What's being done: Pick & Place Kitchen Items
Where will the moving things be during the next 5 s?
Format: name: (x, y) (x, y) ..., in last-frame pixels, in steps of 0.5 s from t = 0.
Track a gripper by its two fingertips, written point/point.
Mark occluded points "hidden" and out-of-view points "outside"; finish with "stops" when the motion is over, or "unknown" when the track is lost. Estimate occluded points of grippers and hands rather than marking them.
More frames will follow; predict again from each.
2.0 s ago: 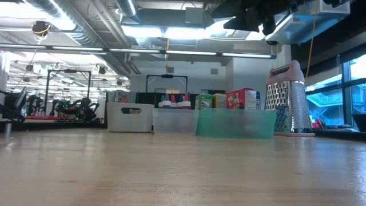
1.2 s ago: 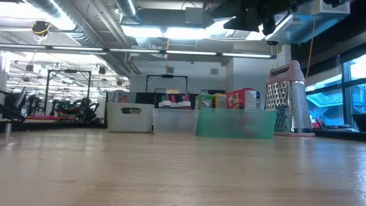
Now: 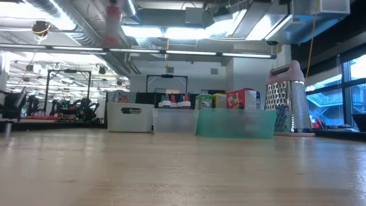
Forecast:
pink squeeze bottle: (112, 22) (178, 38) (186, 65) (171, 85) (165, 90) (163, 100) (163, 104) (163, 108) (162, 111) (166, 113) (165, 113)
robot's left gripper: (114, 3)/(111, 4) (179, 16)/(178, 13) (191, 49)/(191, 49) (172, 68)/(173, 67) (165, 75)/(168, 74) (162, 86)/(166, 86) (162, 94)/(166, 95) (163, 95)/(167, 96) (163, 94)/(167, 95) (162, 94)/(167, 95) (162, 84)/(169, 85)

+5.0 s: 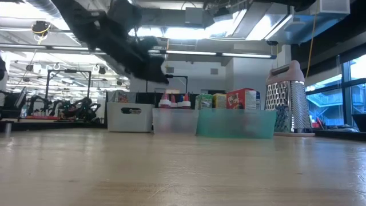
robot's left gripper: (162, 84)/(169, 85) (161, 54)/(166, 54) (166, 52)/(169, 47) (169, 46)/(167, 38) (168, 44)/(165, 36) (167, 47)/(164, 39) (166, 49)/(163, 40) (166, 48)/(162, 39) (166, 48)/(162, 39) (166, 49)/(162, 40) (170, 52)/(169, 40)
robot's right gripper: outside outside outside outside/(348, 27) outside outside outside outside outside outside outside

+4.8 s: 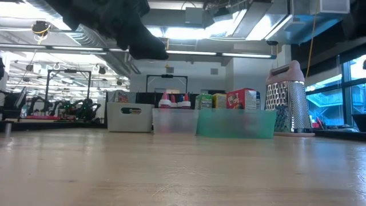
green-labeled spice jar: hidden hidden (262, 50) (244, 50) (238, 51) (232, 51) (230, 48) (229, 51) (225, 34) hidden hidden
robot's left gripper: (167, 57)/(164, 49) (177, 37)/(174, 21) (207, 45)/(209, 31) (219, 55)/(224, 45) (218, 60)/(222, 49) (218, 59)/(223, 48) (218, 58)/(222, 49) (218, 58)/(222, 52) (215, 55)/(217, 49) outside outside
robot's right gripper: outside (334, 47)/(314, 60) (269, 42)/(257, 50) (248, 43)/(240, 50) (240, 47)/(234, 53) (237, 43)/(231, 49) (235, 39)/(228, 45) (230, 37)/(227, 47) (264, 14)/(251, 36) outside outside

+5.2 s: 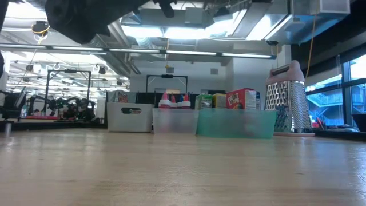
robot's right gripper: outside outside outside outside outside outside outside outside/(193, 6) outside/(194, 12) outside/(194, 12) outside/(196, 17)

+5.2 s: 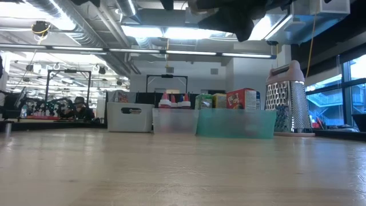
green-labeled spice jar: (201, 0) hidden hidden (132, 59) (140, 72) (146, 86) (146, 97) (142, 104) (143, 106) (142, 111) (139, 113)
robot's left gripper: outside outside (137, 17)/(140, 9) (131, 52)/(138, 49) (141, 67)/(149, 65) (142, 79)/(151, 76) (144, 86)/(153, 85) (141, 89)/(150, 88) (144, 91)/(152, 90) (143, 92)/(154, 90) (144, 91)/(156, 90)
robot's right gripper: (197, 7)/(198, 26) (208, 16)/(210, 33) (215, 27)/(216, 41) (212, 26)/(214, 40) (211, 27)/(214, 41) (213, 31)/(216, 43) (213, 31)/(215, 43) (213, 34)/(215, 45) stops

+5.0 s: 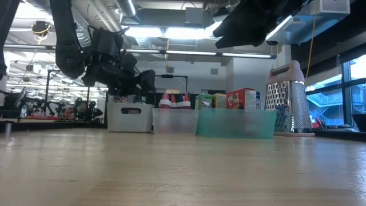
robot's left gripper: (144, 91)/(156, 90) (156, 67)/(166, 65) (141, 27)/(143, 16) outside outside outside outside outside outside outside outside
robot's right gripper: (213, 35)/(216, 46) (217, 33)/(216, 46) (221, 39)/(219, 50) (225, 26)/(220, 40) (223, 20)/(218, 37) (219, 7)/(215, 29) (211, 1)/(209, 30) outside/(201, 20) outside/(200, 18) outside/(189, 27) outside/(188, 23)

